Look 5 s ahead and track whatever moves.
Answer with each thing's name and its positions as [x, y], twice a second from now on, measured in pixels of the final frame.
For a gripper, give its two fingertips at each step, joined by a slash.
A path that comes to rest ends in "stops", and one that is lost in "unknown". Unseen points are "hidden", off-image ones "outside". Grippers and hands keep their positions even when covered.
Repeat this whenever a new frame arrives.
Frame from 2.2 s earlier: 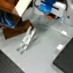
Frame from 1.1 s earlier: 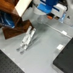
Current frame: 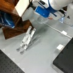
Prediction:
gripper: [37, 9]/[46, 16] [33, 6]/[42, 13] [30, 4]/[39, 10] [29, 3]/[38, 9] [25, 1]/[34, 7] outside/[34, 3] outside outside outside/[34, 0] outside outside

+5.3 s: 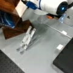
cream spiral notebook: [24, 5] [27, 7] [33, 11] [36, 16] [35, 20] [33, 23] [32, 25] [31, 27] [30, 29] [28, 34] [27, 38]
gripper: outside [33, 2]/[34, 2] [41, 5]/[42, 6] [45, 10]/[45, 11] [43, 16]/[43, 16] [40, 19]/[41, 19] [39, 21]/[39, 22] [38, 23]/[38, 23] [37, 24]/[38, 25] [36, 27]/[37, 27] [35, 27]/[37, 28]

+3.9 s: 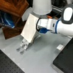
cream spiral notebook: [30, 28] [29, 33] [27, 37] [26, 40] stops
gripper: [37, 24]/[38, 24] [36, 26]/[37, 27] [35, 27]/[37, 28] [33, 26]/[38, 28] [36, 24]/[42, 27] [44, 22]/[50, 26] [47, 19]/[54, 25] [51, 17]/[59, 23] [56, 13]/[64, 20] [60, 10]/[69, 17] [59, 14]/[68, 19]

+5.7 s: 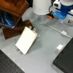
gripper: [59, 18]/[69, 22] [62, 19]/[68, 22] [64, 20]/[66, 21] [64, 22]/[65, 22] [64, 24]/[64, 24] [64, 26]/[64, 26] [64, 29]/[64, 29] [64, 31]/[64, 31] [63, 31]/[63, 31] [62, 32]/[62, 32] [62, 32]/[62, 32]

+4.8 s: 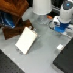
gripper: [62, 32]/[62, 32] [62, 32]/[62, 32] [61, 33]/[61, 33] [60, 32]/[60, 32] [62, 28]/[62, 28] [62, 27]/[62, 27] [63, 25]/[63, 25] [60, 24]/[65, 26] [58, 24]/[66, 27] [56, 26]/[65, 30] [58, 31]/[67, 33]

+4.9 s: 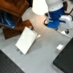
black lid with white handle: [68, 59] [68, 59] [68, 59] [68, 59] [68, 59] [68, 59] [68, 59] [68, 59] [68, 59] [68, 58] [69, 58]
gripper: [57, 30]/[67, 33] [55, 36]/[64, 37] [53, 42]/[61, 42] [55, 46]/[63, 45] [56, 47]/[64, 47] [58, 48]/[66, 47] [59, 48]/[67, 47] [61, 48]/[64, 47] [62, 48]/[63, 47] [63, 47]/[64, 47] [65, 46]/[66, 46]

